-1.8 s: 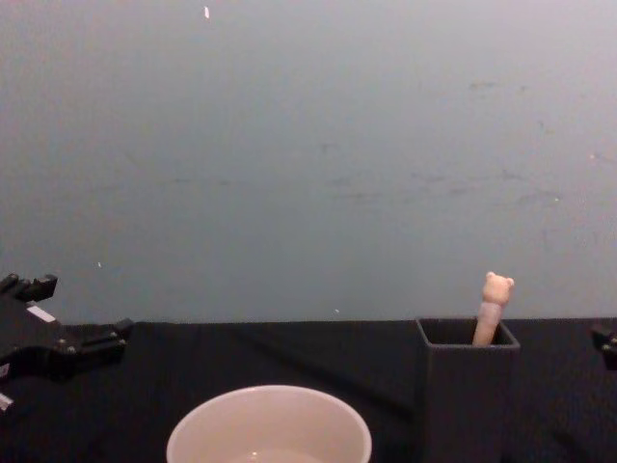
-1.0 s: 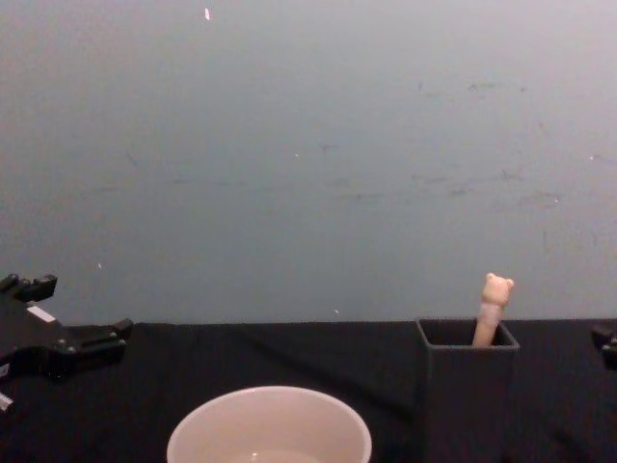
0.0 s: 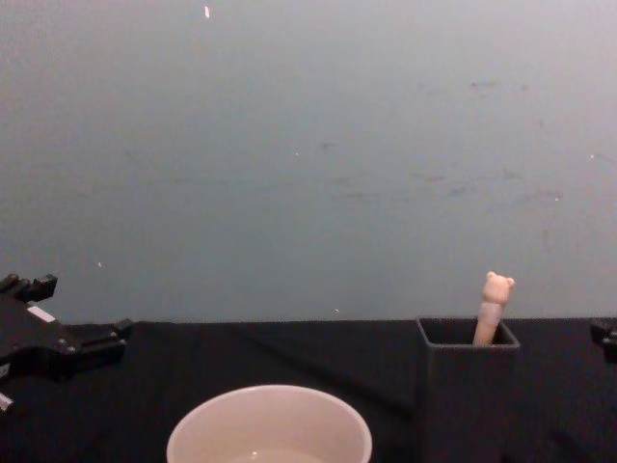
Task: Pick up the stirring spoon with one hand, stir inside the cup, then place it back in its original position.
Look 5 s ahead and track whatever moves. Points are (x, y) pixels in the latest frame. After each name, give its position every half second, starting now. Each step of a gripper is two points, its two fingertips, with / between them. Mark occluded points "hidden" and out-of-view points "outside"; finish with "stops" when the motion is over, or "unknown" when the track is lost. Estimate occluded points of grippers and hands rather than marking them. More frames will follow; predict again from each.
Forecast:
spoon with bear-shaped handle: (476, 368) (476, 368) (476, 368) (476, 368) (476, 368) (476, 368) (477, 368) (478, 368) (480, 368) (482, 365) (486, 343)
robot's right gripper: (601, 330)/outside (610, 330)/outside (556, 320)/(609, 283) (495, 325)/(548, 292) (471, 313)/(525, 286) (466, 312)/(520, 286) (466, 311)/(521, 285) (475, 306)/(510, 289) (489, 301)/(502, 294) (490, 301)/(502, 295) (496, 273)/(508, 268)

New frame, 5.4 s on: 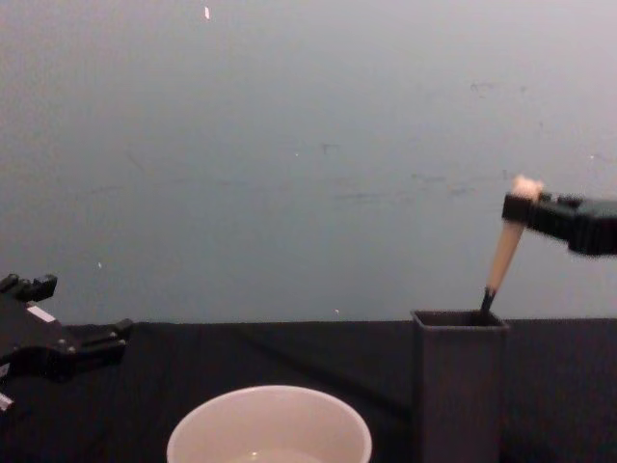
spoon with bear-shaped handle: (492, 287) (488, 209) (439, 201) (376, 255) (336, 330) (295, 387) (251, 413) (254, 391) (303, 387) (294, 414) (257, 409)
robot's right gripper: (513, 205)/(526, 202) (529, 115)/(542, 115) (471, 114)/(483, 116) (394, 165)/(407, 165) (350, 238)/(364, 231) (308, 304)/(323, 294) (246, 338)/(261, 327) (239, 309)/(255, 300) (300, 304)/(314, 295) (324, 326)/(337, 315) (257, 326)/(273, 316)

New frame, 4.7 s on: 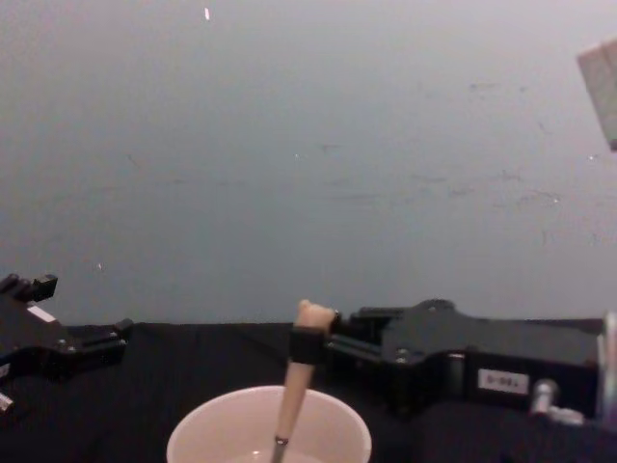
spoon with bear-shaped handle: (284, 427) (238, 396) (287, 375) (335, 396) (287, 397) (267, 401) (287, 409) (307, 417) (307, 406) (302, 390) (324, 390)
robot's right gripper: (302, 339)/(315, 327) (243, 311)/(259, 302) (292, 293)/(307, 285) (342, 309)/(355, 299) (286, 329)/(301, 319) (269, 300)/(285, 292) (328, 292)/(342, 285) (335, 321)/(348, 312) (261, 328)/(276, 318) (273, 311)/(288, 303) (331, 310)/(345, 301)

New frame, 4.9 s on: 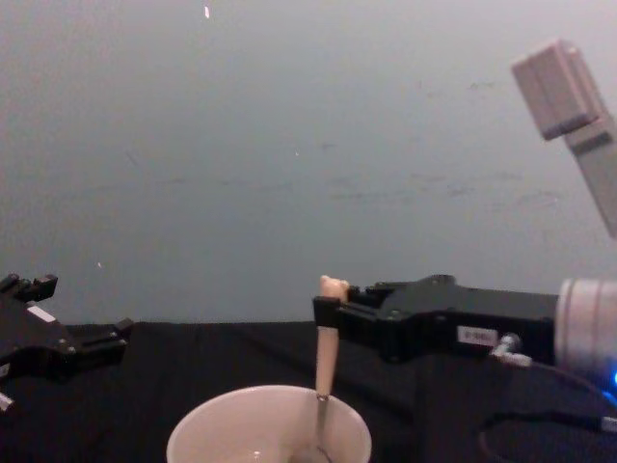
spoon with bear-shaped handle: (323, 389) (329, 393) (322, 374) (336, 345) (368, 296) (427, 228) (485, 208) (496, 239) (492, 287) (474, 343) (471, 363)
robot's right gripper: (322, 309)/(336, 300) (333, 305)/(346, 297) (328, 287)/(342, 280) (345, 260)/(359, 256) (388, 207)/(401, 208) (454, 144)/(467, 149) (524, 119)/(537, 125) (537, 138)/(549, 142) (517, 201)/(530, 202) (488, 270)/(500, 270) (482, 296)/(495, 295)

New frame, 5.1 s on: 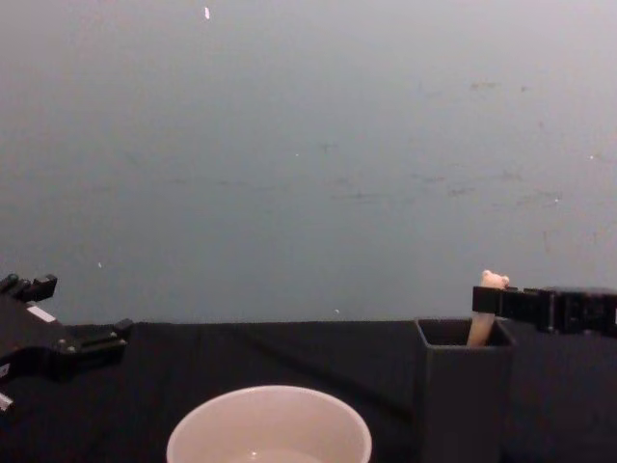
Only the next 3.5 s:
robot's right gripper: (482, 299)/(495, 298) (485, 307)/(498, 305) (483, 307)/(498, 305) (467, 308)/(509, 303) (488, 216)/(551, 216) (552, 252)/outside (552, 349)/outside (552, 348)/outside

